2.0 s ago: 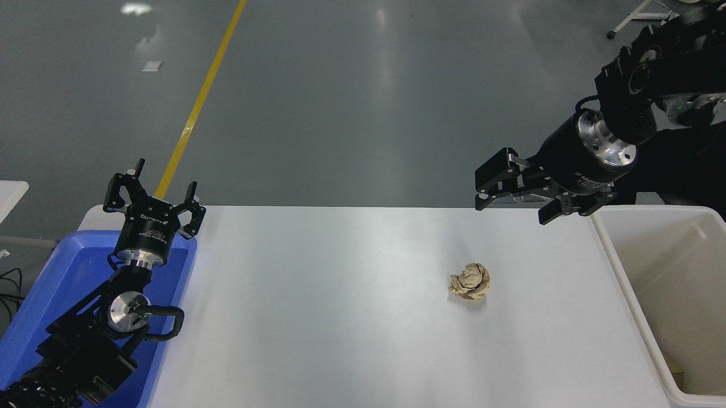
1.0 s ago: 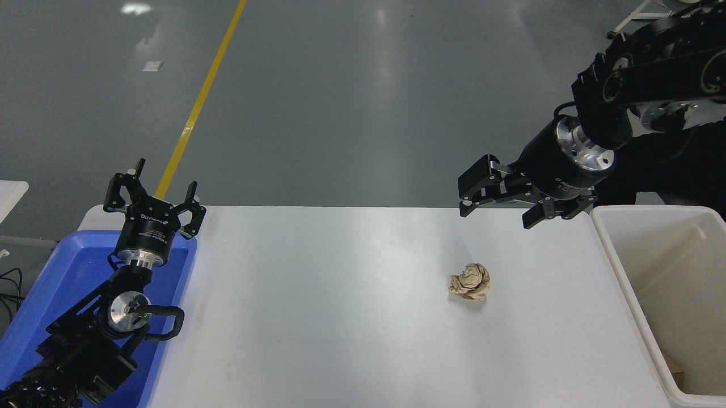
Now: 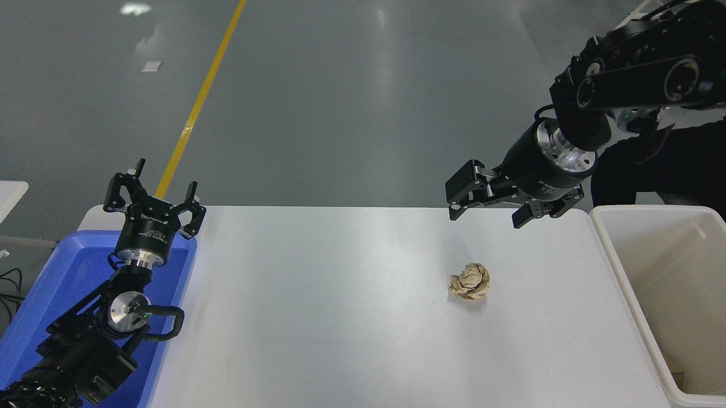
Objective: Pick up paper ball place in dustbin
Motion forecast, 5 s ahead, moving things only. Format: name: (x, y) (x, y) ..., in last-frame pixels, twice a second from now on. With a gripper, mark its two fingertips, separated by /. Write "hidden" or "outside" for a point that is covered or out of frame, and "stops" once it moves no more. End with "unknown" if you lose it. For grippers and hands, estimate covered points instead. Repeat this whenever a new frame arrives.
crumpled brown paper ball: (470, 282) (470, 282) (470, 282) (470, 282) (470, 282) (469, 282) (469, 283) (471, 284) (473, 286) (472, 281) (477, 247)
robot's right gripper: (457, 217)/(515, 225) (450, 206)/(506, 215) (432, 231)/(484, 238) (449, 231)/(495, 237) (477, 247)/(521, 253) (462, 260)/(502, 274) (463, 267)/(501, 285) (466, 273)/(503, 291) (480, 280)/(490, 285) (475, 280)/(475, 280) (495, 231)/(495, 231)

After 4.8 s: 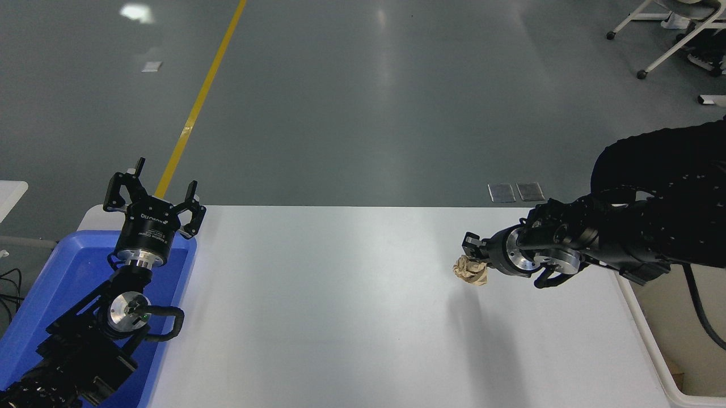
crumpled brown paper ball: (471, 270) (491, 200) (510, 144) (567, 149) (635, 175) (664, 227) (679, 277) hidden hidden hidden hidden
robot's right gripper: (480, 260)/(480, 260) (507, 170)/(507, 170) (516, 133)/(516, 133) (569, 139)/(569, 139) (661, 165)/(661, 165) (676, 221)/(676, 221) (686, 277)/(691, 280) (702, 282)/outside (695, 285)/outside (666, 203)/(705, 235) (566, 135)/(606, 161)

